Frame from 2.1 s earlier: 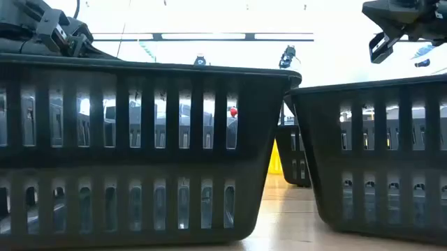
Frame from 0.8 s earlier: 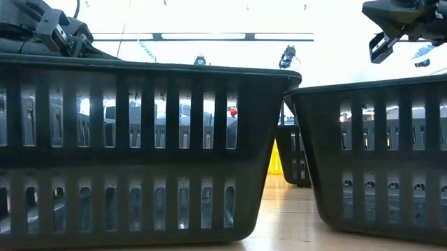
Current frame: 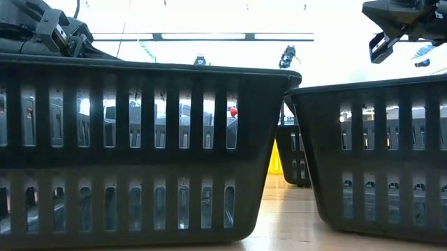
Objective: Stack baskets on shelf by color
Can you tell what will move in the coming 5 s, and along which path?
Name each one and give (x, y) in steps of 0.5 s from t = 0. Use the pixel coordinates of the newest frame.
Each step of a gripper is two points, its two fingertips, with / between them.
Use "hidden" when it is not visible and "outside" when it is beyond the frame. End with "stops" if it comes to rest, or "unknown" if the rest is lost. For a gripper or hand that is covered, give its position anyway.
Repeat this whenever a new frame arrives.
robot's right gripper: (361, 8)/(360, 10) (361, 8)/(360, 10) (361, 8)/(360, 10) outside outside outside (326, 33)/(326, 35) (345, 62)/(342, 70) (384, 104)/(375, 108) (403, 124)/(388, 126) (423, 149)/(405, 149)

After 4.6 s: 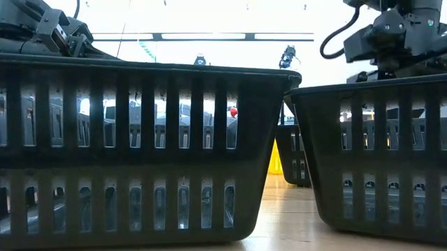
yellow basket: (384, 153) (384, 153) (391, 135) (399, 113) (407, 91) (392, 110) (377, 129) (376, 138) (369, 148) stops
robot's right gripper: (408, 130)/(392, 131) (426, 154)/(408, 153) (429, 159)/(428, 159) (423, 129)/(422, 129) (372, 94)/(372, 94) (338, 102)/(338, 102) (341, 118)/(341, 118) (352, 127)/(350, 127) (352, 107)/(344, 107) (337, 118)/(332, 115) (335, 123)/(331, 120)

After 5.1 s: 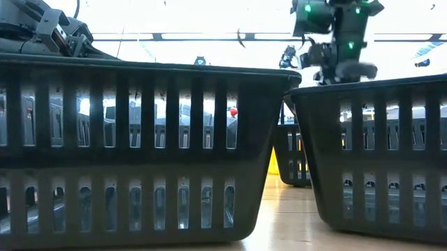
yellow basket: (292, 151) (292, 151) (292, 151) (292, 151) (303, 118) (325, 92) (379, 105) (380, 128) (378, 133) (372, 140) (365, 149)
robot's right gripper: (330, 118)/(325, 117) (321, 104)/(315, 107) (332, 117)/(320, 122) (334, 145)/(321, 145) (331, 118)/(329, 118) (340, 75)/(339, 75) (396, 87)/(397, 87) (390, 115)/(391, 115) (377, 111)/(379, 111) (381, 110)/(383, 110) (381, 88)/(385, 91)

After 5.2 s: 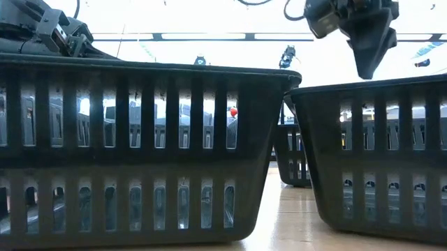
black slotted basket: (398, 155) (398, 155) (398, 155) (398, 155) (398, 155) (398, 155) (398, 155) (398, 155) (410, 150) (417, 148) (417, 148)
robot's right gripper: (364, 75)/(367, 79) (340, 72)/(341, 80) (324, 48)/(318, 61) (404, 10)/(377, 41) outside outside outside outside outside outside outside

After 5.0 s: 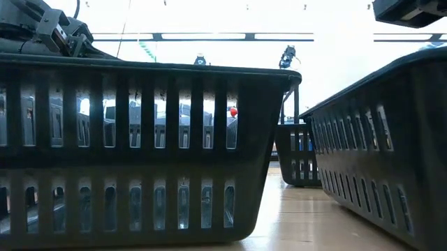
black slotted basket: (417, 148) (417, 148) (417, 148) (417, 148) (417, 148) (417, 148) (406, 99) (388, 68) (370, 71) (377, 86) (374, 121)
robot's right gripper: outside outside outside outside outside outside outside outside (439, 96)/(437, 95) outside/(445, 106) (435, 109)/(414, 107)

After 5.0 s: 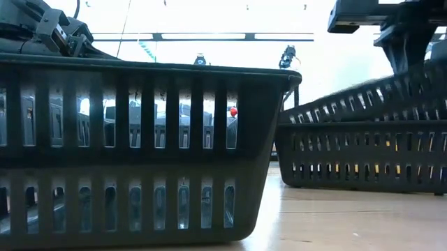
black slotted basket: (136, 152) (136, 152) (136, 152) (136, 152) (136, 152) (136, 152) (145, 150) (178, 138) (240, 115) (302, 91) (356, 70)
black slotted basket: (374, 121) (367, 139) (360, 149) stops
robot's right gripper: (435, 109)/(414, 107) (439, 109)/(414, 108) outside/(413, 108) outside (199, 24)/(197, 43) (192, 108)/(190, 117) (196, 129)/(194, 132) (201, 131)/(201, 132) (203, 45)/(203, 46) (267, 11)/(265, 12) (311, 34)/(309, 34)

